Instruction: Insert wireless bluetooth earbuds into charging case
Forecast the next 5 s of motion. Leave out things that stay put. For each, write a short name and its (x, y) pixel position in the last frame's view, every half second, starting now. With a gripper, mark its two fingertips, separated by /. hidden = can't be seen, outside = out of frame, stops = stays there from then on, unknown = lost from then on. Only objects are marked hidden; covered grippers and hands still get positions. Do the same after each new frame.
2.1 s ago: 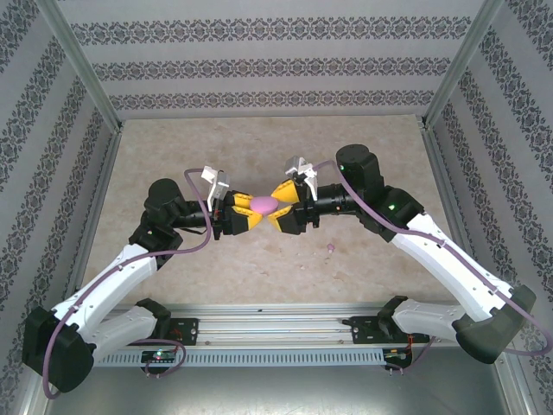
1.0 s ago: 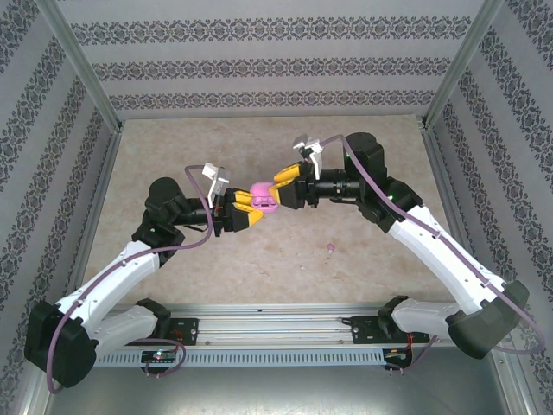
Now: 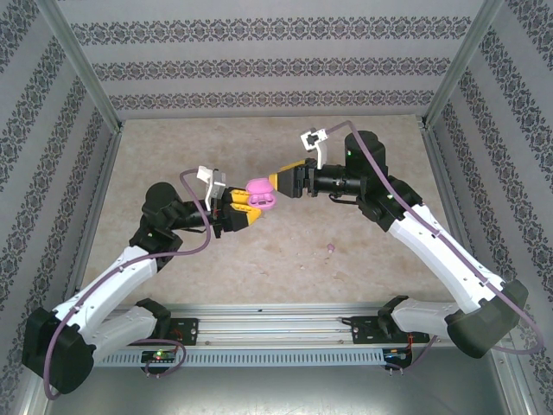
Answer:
robot's right gripper: (271, 177)/(281, 170) (275, 175)/(287, 172) (301, 166)/(315, 171) (307, 170)/(320, 174) (307, 178)/(318, 181) (308, 185)/(315, 187) (310, 188)/(313, 188) (307, 188)/(310, 188) (296, 202)/(299, 202) (262, 189)/(265, 188) (252, 192)/(255, 191)

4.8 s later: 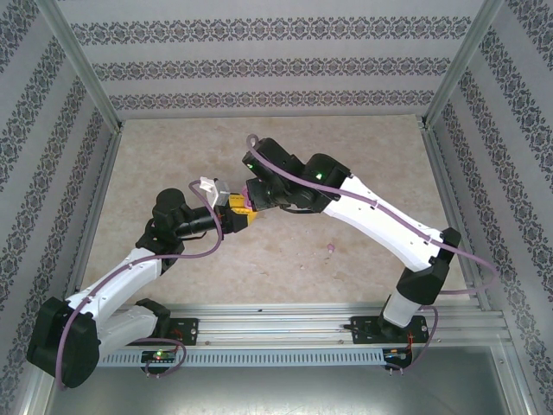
robot's right gripper: (254, 192)/(257, 192) (251, 193)/(255, 192) (248, 197)/(253, 196) (246, 197)/(256, 194) (244, 198)/(255, 195) (246, 200)/(253, 198) (245, 200)/(254, 198) (245, 200)/(256, 197) (278, 195)/(289, 194) (337, 228)/(347, 232) (338, 239)/(349, 242)

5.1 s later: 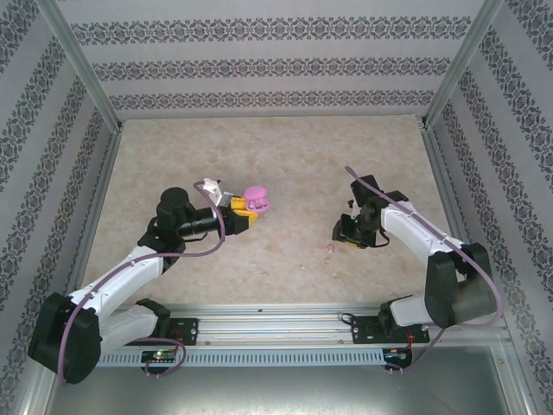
robot's right gripper: (336, 238)/(347, 241) (327, 245)/(337, 246) (325, 243)/(334, 244) (326, 242)/(334, 243) (326, 243)/(336, 244) (327, 245)/(335, 246) (327, 247)/(333, 247) (325, 248)/(332, 249) (325, 241)/(330, 242) (308, 212)/(313, 212) (268, 196)/(273, 196)

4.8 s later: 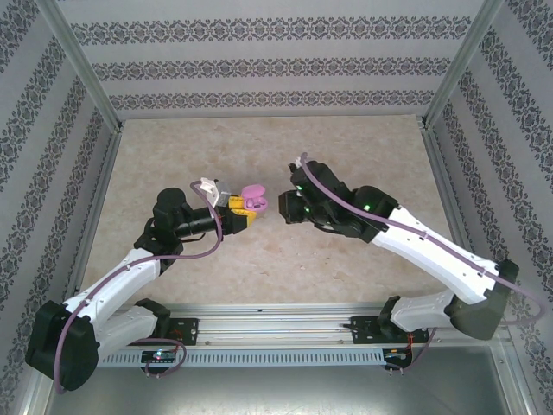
robot's right gripper: (281, 201)/(286, 201) (261, 193)/(266, 193) (260, 194)/(265, 193) (259, 196)/(264, 195) (257, 197)/(263, 196) (256, 198)/(263, 197) (254, 200)/(264, 198) (260, 193)/(271, 191) (272, 179)/(283, 180) (255, 177)/(265, 179) (258, 184)/(270, 187)

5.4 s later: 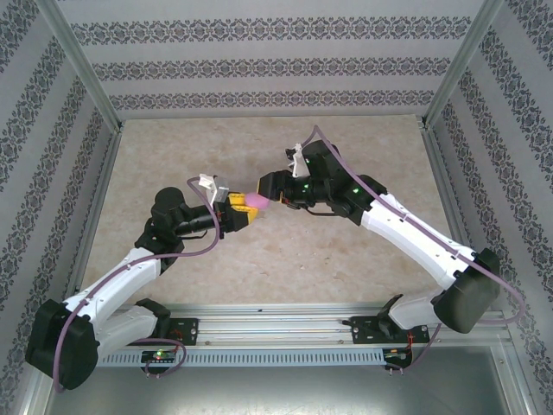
purple earbud charging case: (257, 201) (256, 197) (256, 196) (256, 194) (256, 193) (260, 189) stops
robot's left gripper: (254, 200)/(257, 207) (253, 197)/(257, 204) (248, 191)/(255, 202) (222, 189)/(240, 206) (214, 200)/(234, 215) (215, 204)/(235, 218) (192, 184)/(222, 196) (153, 196)/(186, 197) (158, 202)/(188, 201) (167, 185)/(197, 186) (167, 188)/(196, 190)
robot's right gripper: (256, 189)/(267, 194) (250, 189)/(257, 195) (247, 185)/(251, 190) (248, 189)/(254, 193) (252, 184)/(258, 186) (257, 180)/(267, 184) (288, 162)/(304, 165) (348, 186)/(379, 185) (364, 197)/(394, 199) (361, 192)/(390, 194) (362, 187)/(392, 188)

